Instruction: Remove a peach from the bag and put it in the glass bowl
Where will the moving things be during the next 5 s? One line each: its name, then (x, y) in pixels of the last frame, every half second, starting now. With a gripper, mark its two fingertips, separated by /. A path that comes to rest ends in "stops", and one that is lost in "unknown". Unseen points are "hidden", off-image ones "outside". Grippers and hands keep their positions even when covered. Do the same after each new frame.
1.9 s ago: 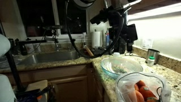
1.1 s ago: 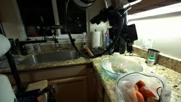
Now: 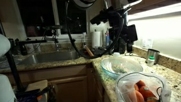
gripper: (130, 51)/(117, 48) (130, 54)/(117, 50) (132, 57)/(119, 53) (135, 61)/(122, 56) (138, 67)/(124, 60) (141, 72)/(126, 64) (145, 76)/(129, 66) (150, 81)/(133, 69) (151, 86)/(135, 73) (156, 84)/(139, 72) (155, 86)/(139, 73)

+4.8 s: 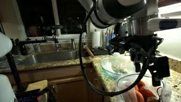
gripper: (156, 85)/(139, 72) (155, 88)/(138, 75) (153, 91)/(137, 77) (152, 94)/(136, 80) (150, 97)/(135, 82) (150, 98)/(135, 82) (152, 98)/(137, 83) (155, 97)/(139, 82) (155, 97)/(139, 82) (154, 100)/(138, 84) outside/(140, 89)

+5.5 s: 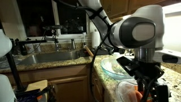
gripper: outside/(141, 92) outside/(140, 92) outside/(142, 94) outside/(143, 95) outside/(145, 98) outside/(145, 99) outside/(146, 100) outside outside stops

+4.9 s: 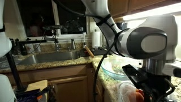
gripper: outside outside outside outside outside outside outside outside/(149, 101) outside/(151, 97) outside/(146, 94) outside/(144, 94)

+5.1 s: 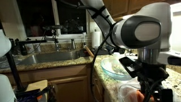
gripper: outside/(144, 94) outside/(144, 96) outside/(144, 97) outside/(145, 101) outside outside outside outside outside outside outside

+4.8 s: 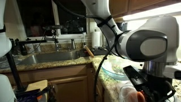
gripper: outside outside outside outside outside outside outside outside outside/(150, 99) outside/(150, 96) outside/(150, 96)

